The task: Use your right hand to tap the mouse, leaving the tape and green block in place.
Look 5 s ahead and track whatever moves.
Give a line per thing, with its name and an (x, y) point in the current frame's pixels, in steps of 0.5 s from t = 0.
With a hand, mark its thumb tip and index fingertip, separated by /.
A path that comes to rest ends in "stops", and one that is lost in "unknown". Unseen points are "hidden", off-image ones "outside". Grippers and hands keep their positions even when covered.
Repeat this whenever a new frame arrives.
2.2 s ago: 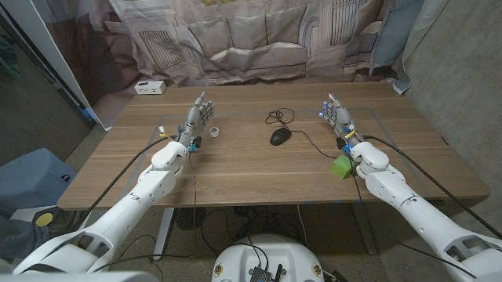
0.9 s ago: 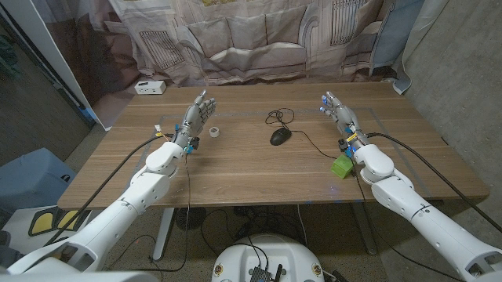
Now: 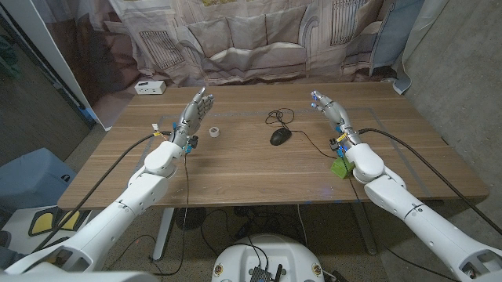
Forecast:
left robot hand: (204, 88)/(212, 96) (204, 88)/(212, 96) (207, 89)/(215, 97) (209, 90)/(217, 98) (209, 91)/(217, 99) (212, 93)/(217, 98) (212, 92)/(218, 99) stops
right robot hand: (315, 91)/(312, 93) (308, 94)/(311, 90) (302, 100)/(309, 91) (296, 105)/(306, 92) (291, 108)/(301, 93) (285, 110)/(294, 96) (282, 113)/(291, 99) (281, 116)/(288, 103) (279, 120)/(287, 107) (278, 122)/(285, 111) (277, 124)/(284, 115)

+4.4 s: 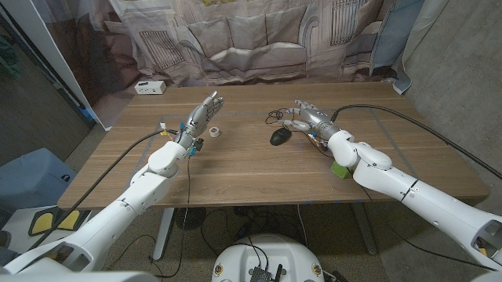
right robot hand: (278, 121)/(285, 110) (277, 124)/(284, 114) (277, 126)/(283, 118) (277, 128)/(282, 121) (276, 130)/(283, 122) (274, 131)/(284, 123) stops

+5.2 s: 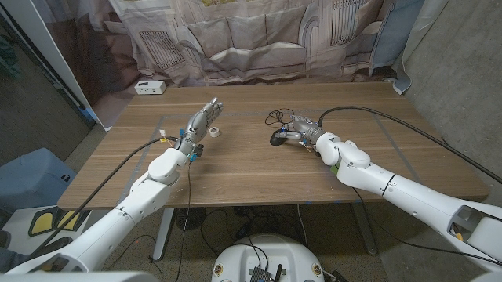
right robot hand: (275, 135)/(284, 127) (275, 136)/(284, 128) (275, 137)/(284, 128) (275, 134)/(284, 125) (275, 134)/(283, 120) (275, 133)/(281, 114) (278, 130)/(280, 111) (280, 127)/(284, 107) (278, 121)/(287, 102) (280, 113)/(292, 95) (288, 105)/(298, 91)

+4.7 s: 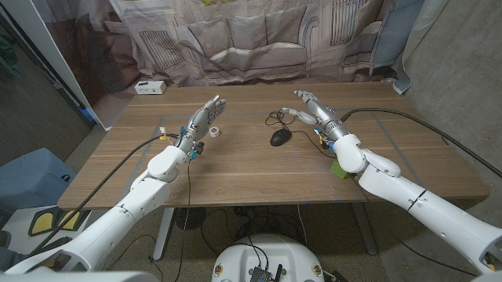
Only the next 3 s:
right robot hand: (282, 110)/(294, 92) (291, 102)/(300, 90) (299, 95)/(306, 87) (312, 89)/(314, 86) (325, 86)/(320, 88) (333, 88)/(323, 93) (338, 90)/(325, 97)

